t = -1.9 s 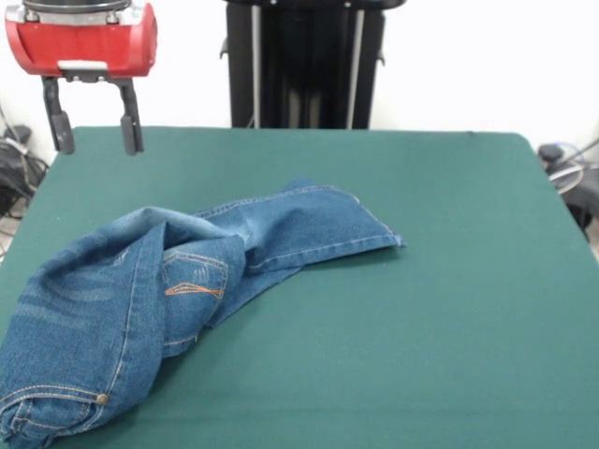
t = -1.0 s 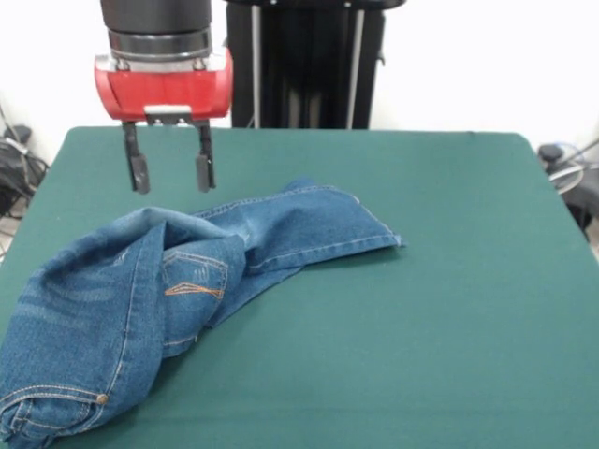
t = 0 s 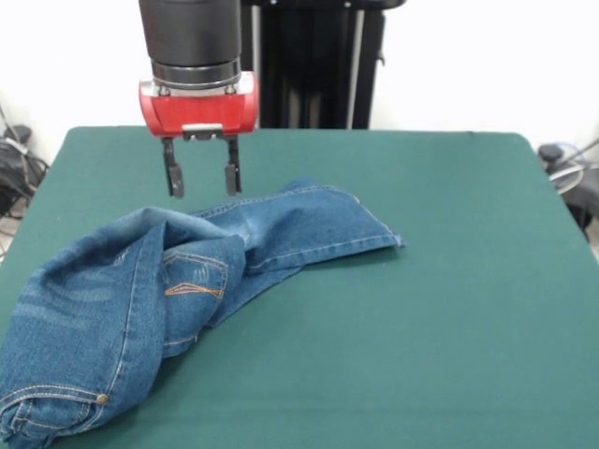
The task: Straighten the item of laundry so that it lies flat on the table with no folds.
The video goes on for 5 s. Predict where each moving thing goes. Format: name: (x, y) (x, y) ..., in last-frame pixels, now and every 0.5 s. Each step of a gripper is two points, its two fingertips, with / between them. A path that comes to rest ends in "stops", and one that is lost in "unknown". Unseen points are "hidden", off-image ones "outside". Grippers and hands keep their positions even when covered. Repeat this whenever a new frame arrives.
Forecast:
gripper: (232, 190)/(192, 193) (256, 178)/(217, 181) (278, 175)/(243, 178) (288, 179)/(252, 182) (306, 186)/(272, 190) (319, 192)/(286, 197) (319, 205)/(287, 209) (322, 212)/(290, 216) (323, 211)/(290, 214) (318, 210)/(284, 210) (302, 212)/(268, 210)

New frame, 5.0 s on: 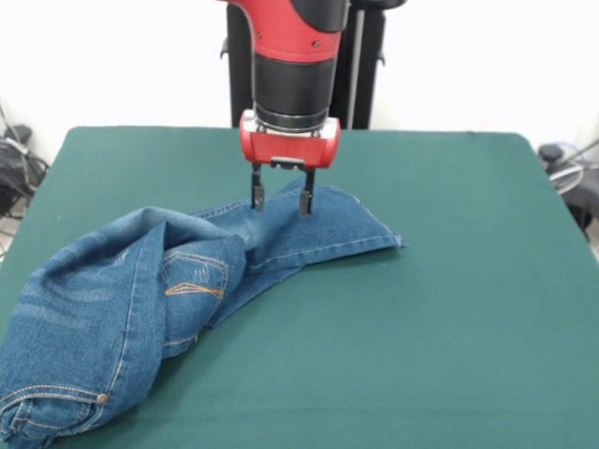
gripper: (302, 212)/(268, 210) (285, 221)/(252, 217) (290, 239)/(258, 235) (289, 253)/(257, 248) (284, 251)/(252, 246) (268, 248)/(234, 242) (265, 246)/(231, 240) (268, 246)/(234, 240) (277, 247)/(243, 242) (269, 247)/(236, 241) (265, 247)/(231, 241)

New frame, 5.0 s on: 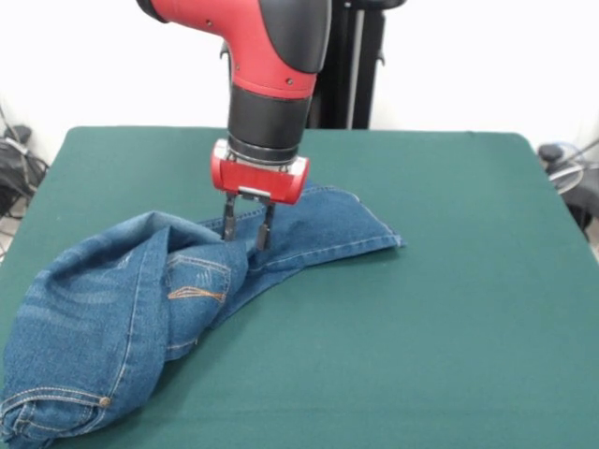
gripper: (265, 247)/(231, 241) (248, 244)/(248, 244) (253, 244)/(253, 244) (282, 236)/(282, 236) (299, 229)/(299, 229) (302, 228)/(291, 226) (309, 230)/(277, 224) (315, 231)/(283, 225) (334, 233)/(302, 227) (317, 230)/(317, 230) (305, 230)/(305, 230)

